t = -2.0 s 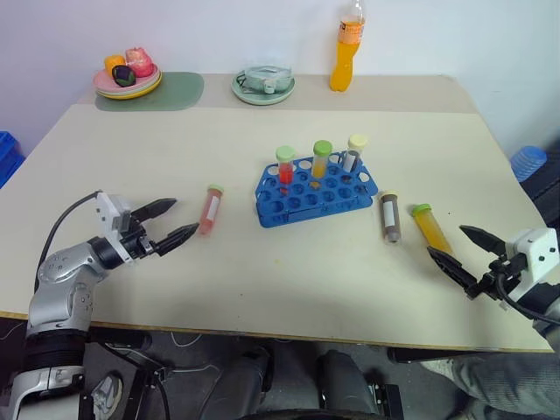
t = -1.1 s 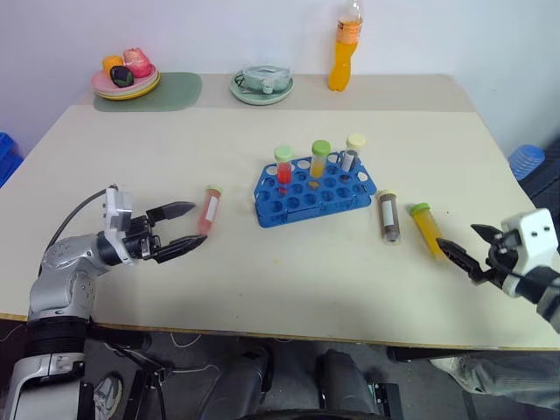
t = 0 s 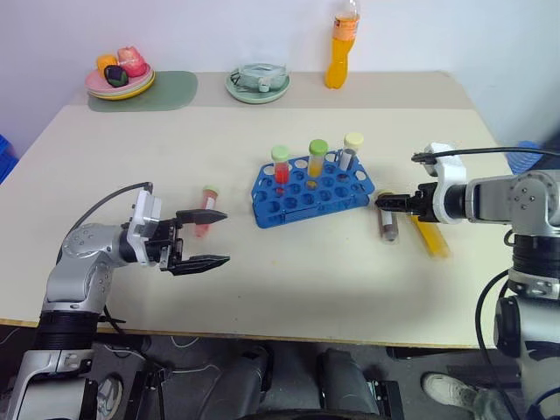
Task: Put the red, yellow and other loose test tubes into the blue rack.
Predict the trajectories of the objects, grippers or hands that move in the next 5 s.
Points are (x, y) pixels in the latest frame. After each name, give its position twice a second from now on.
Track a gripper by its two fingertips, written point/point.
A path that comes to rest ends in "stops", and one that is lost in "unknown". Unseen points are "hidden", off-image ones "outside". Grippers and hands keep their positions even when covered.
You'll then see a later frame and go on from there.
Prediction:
brown test tube with cream cap: (388, 216) (388, 216) (383, 216) (391, 205) (389, 175) (373, 160) (365, 159) (358, 167) (352, 176) (357, 179) (360, 178)
left gripper: (227, 216)/(230, 258) (226, 219)/(229, 261) (227, 219)/(230, 261) (229, 215)/(234, 257) (236, 207)/(242, 249) (234, 209)/(242, 249) (222, 212)/(232, 252) (213, 218)/(224, 256) (216, 207)/(230, 244) (236, 198)/(249, 235) (255, 195)/(266, 234)
right gripper: (375, 202)/(380, 205) (367, 202)/(373, 205) (368, 206)/(374, 209) (381, 196)/(387, 192) (380, 167)/(392, 163) (364, 150)/(382, 148) (358, 148)/(376, 146) (349, 157)/(367, 156) (337, 172)/(375, 157) (379, 172)/(422, 154) (418, 207)/(430, 213)

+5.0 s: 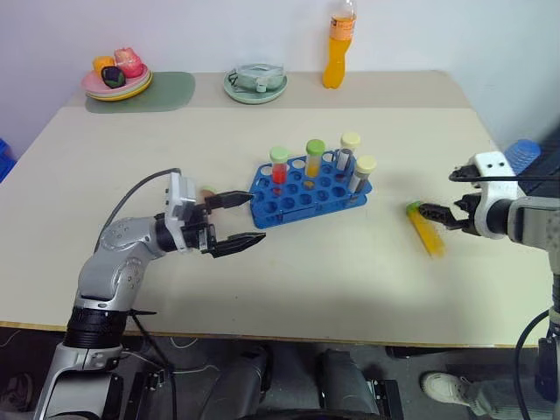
yellow test tube with green cap: (425, 229) (432, 229) (419, 231) (332, 205) (317, 159) (313, 173) (321, 171) (318, 178) (317, 183) (319, 186) (321, 186)
left gripper: (255, 195)/(266, 234) (250, 200)/(262, 240) (243, 206)/(256, 245) (232, 211)/(243, 248) (223, 209)/(237, 244) (221, 203)/(238, 236) (222, 202)/(239, 236) (222, 203)/(239, 237) (218, 199)/(237, 230) (198, 178)/(225, 197) (181, 169)/(212, 171)
right gripper: (418, 207)/(430, 213) (416, 214)/(425, 215) (397, 222)/(406, 217) (315, 198)/(333, 185) (304, 140)/(329, 137) (301, 157)/(325, 153) (310, 155)/(333, 153) (307, 163)/(329, 163) (303, 172)/(329, 164) (313, 197)/(345, 176) (341, 214)/(369, 181)

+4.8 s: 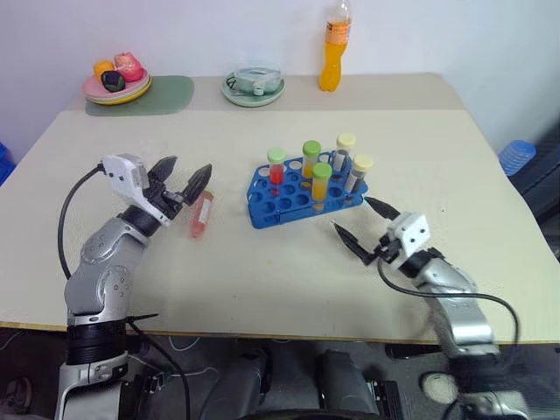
brown test tube with cream cap: (356, 178) (360, 178) (367, 180) stops
yellow test tube with green cap: (319, 186) (324, 186) (332, 187) stops
red test tube with pale green cap: (202, 213) (203, 212) (209, 209) (205, 208) (237, 197) (270, 187) (296, 181) (302, 180) stops
left gripper: (177, 157)/(211, 164) (188, 186)/(213, 181) (196, 194)/(232, 196) (198, 200)/(215, 199) (232, 188)/(250, 190) (267, 176)/(284, 181) (293, 170)/(310, 177) (298, 169)/(315, 176) (301, 171)/(319, 179) (305, 172)/(324, 180) (301, 170)/(319, 180)
right gripper: (333, 223)/(364, 197) (352, 201)/(377, 158) (347, 211)/(367, 165) (346, 213)/(366, 169) (356, 214)/(380, 171) (367, 215)/(395, 173) (379, 216)/(410, 175) (382, 216)/(415, 174) (382, 214)/(414, 173) (380, 216)/(412, 174) (377, 218)/(408, 176)

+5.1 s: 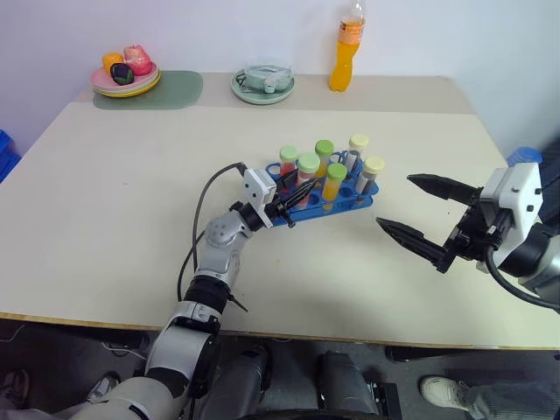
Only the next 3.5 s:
brown test tube with cream cap: (367, 180) (367, 180) (365, 181) (364, 182) (365, 183) (368, 189) (370, 194) (371, 194)
red test tube with pale green cap: (304, 181) (303, 180) (301, 182) (300, 183) (299, 185) (296, 195) (296, 201) (297, 201)
left gripper: (300, 170)/(318, 179) (299, 169)/(316, 179) (297, 170)/(314, 178) (296, 170)/(313, 179) (294, 175)/(311, 183) (292, 185)/(309, 197) (278, 184)/(300, 211) (218, 208)/(238, 237)
right gripper: (376, 219)/(407, 177) (374, 222)/(405, 181) (388, 247)/(418, 211) (382, 254)/(413, 221) (379, 256)/(409, 225) (381, 259)/(411, 228) (384, 261)/(414, 231) (388, 271)/(419, 243)

